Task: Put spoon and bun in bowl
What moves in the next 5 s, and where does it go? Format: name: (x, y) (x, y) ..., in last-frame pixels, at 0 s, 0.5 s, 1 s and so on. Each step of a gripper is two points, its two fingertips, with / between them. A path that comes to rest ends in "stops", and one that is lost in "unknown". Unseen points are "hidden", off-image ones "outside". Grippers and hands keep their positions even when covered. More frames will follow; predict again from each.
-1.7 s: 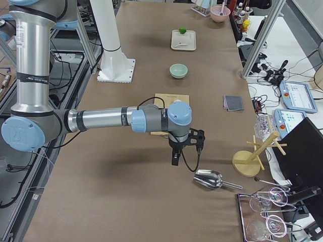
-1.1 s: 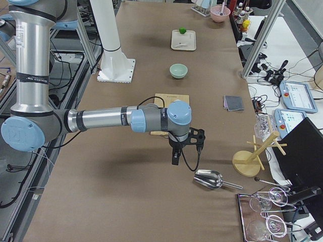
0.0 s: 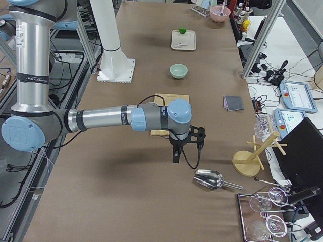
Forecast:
robot's left gripper: outside outside outside outside outside outside outside/(185, 2) (192, 8)/(190, 11) (191, 23)/(191, 27) (185, 34)/(186, 40) (181, 39)/(182, 45)
robot's right gripper: (179, 143)/(177, 160) (179, 142)/(177, 159) (179, 141)/(177, 159) (179, 141)/(177, 158) (179, 141)/(177, 158) (179, 139)/(178, 156) (184, 129)/(184, 145) (184, 121)/(185, 137) (183, 120)/(184, 137) (185, 115)/(186, 131) (188, 108)/(189, 123)

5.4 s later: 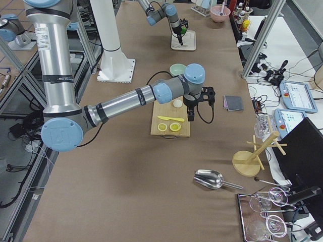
white bun: (178, 103) (178, 103) (178, 103) (178, 103) (178, 103) (178, 103) (178, 103) (179, 100) (184, 92) (187, 85) (187, 79)
white spoon: (181, 45) (182, 45) (182, 44) (185, 41) (190, 39) (193, 44) (191, 49) (189, 51) hidden hidden hidden
robot's left gripper: (181, 42)/(181, 46) (181, 44)/(182, 48) (182, 46)/(182, 47) (183, 40)/(183, 41) (188, 40)/(188, 40) (191, 45)/(191, 45) (188, 49)/(188, 50) (187, 55)/(187, 55) (179, 63)/(179, 63) (173, 67)/(173, 67) (175, 65)/(176, 68)
robot's right gripper: (189, 105)/(190, 119) (189, 104)/(190, 118) (189, 103)/(190, 118) (189, 99)/(190, 114) (186, 91)/(186, 102) (179, 93)/(179, 103) (177, 98)/(177, 107) (179, 99)/(179, 103) (185, 89)/(185, 92) (187, 85)/(187, 86) (187, 82)/(187, 84)

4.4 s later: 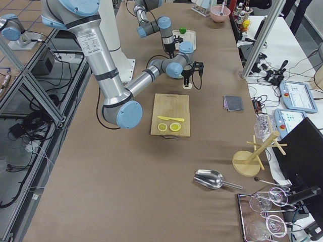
white bun: (187, 86) (187, 80) (187, 75) (184, 74) (182, 73) (180, 72) (180, 72) hidden hidden (180, 72) (180, 72)
robot's left gripper: (174, 67)/(174, 67) (175, 66)/(175, 68) (182, 52)/(182, 58) (191, 32)/(189, 38) (195, 20)/(193, 26) (196, 17)/(193, 23) (194, 15)/(193, 22) (190, 3)/(189, 9) outside outside outside
robot's right gripper: (187, 85)/(187, 87) (187, 83)/(187, 84) (186, 74)/(186, 75) (181, 66)/(181, 68) (181, 64)/(181, 66) (184, 59)/(183, 67) (186, 79)/(189, 87) (195, 103)/(200, 114) (193, 135)/(195, 151) (188, 146)/(189, 164) (190, 144)/(191, 161)

